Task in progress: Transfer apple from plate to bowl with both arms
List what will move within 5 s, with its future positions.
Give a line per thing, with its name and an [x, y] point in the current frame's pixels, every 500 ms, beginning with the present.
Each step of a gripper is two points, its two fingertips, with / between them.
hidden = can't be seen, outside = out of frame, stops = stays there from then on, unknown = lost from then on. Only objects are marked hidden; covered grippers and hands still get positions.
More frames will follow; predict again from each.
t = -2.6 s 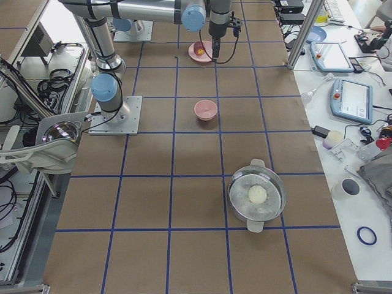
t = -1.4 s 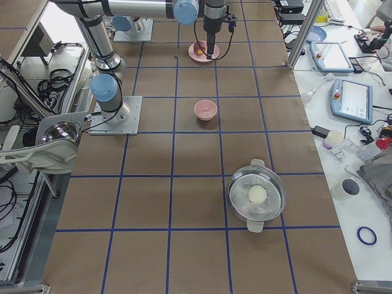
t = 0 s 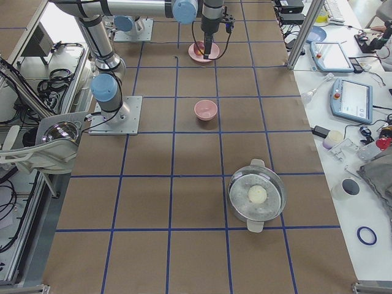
red-yellow apple: [199, 49] [199, 49] hidden hidden hidden hidden [201, 48] [206, 43] [210, 39] stops
small pink bowl: [206, 110] [206, 110] [206, 110] [206, 110] [206, 110] [206, 110] [206, 110] [207, 110] [207, 104] [208, 86] hidden
right gripper: [206, 59]/[206, 55] [206, 59]/[206, 55] [208, 67]/[208, 63] [211, 82]/[212, 77] [214, 97]/[215, 92] [210, 114]/[211, 108] [208, 126]/[209, 120] [209, 125]/[210, 121] [210, 119]/[211, 116] [213, 100]/[213, 97] [212, 90]/[213, 88]
left gripper: outside outside outside outside outside outside [204, 49]/[202, 45] [210, 45]/[207, 41] [215, 42]/[212, 38] stops

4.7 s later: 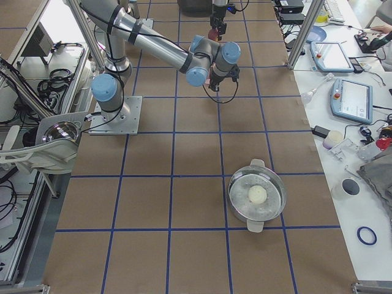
red-yellow apple: [214, 35] [211, 39] [209, 42] [207, 45] hidden hidden hidden [208, 72] stops
right gripper: [214, 91]/[214, 89] [211, 90]/[212, 87] [209, 88]/[209, 85] [207, 87]/[208, 84] [210, 92]/[211, 86] [213, 105]/[214, 99] [216, 104]/[217, 98] [218, 100]/[219, 95] [221, 97]/[222, 92] [221, 86]/[222, 81] [221, 75]/[221, 70]
left gripper: [219, 38]/[216, 34] [215, 41]/[212, 37] [212, 45]/[209, 41] [209, 49]/[206, 44] [208, 55]/[205, 50] [209, 68]/[206, 64] [209, 70]/[207, 65] [210, 70]/[207, 65] [211, 66]/[208, 61] outside outside

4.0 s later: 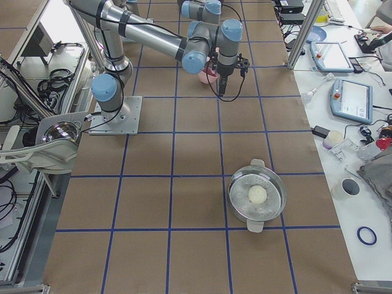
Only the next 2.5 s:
right gripper: [221, 97]/[222, 92] [221, 86]/[222, 81] [221, 75]/[221, 70] [220, 65]/[220, 61] [215, 60]/[215, 56] [211, 58]/[212, 53]

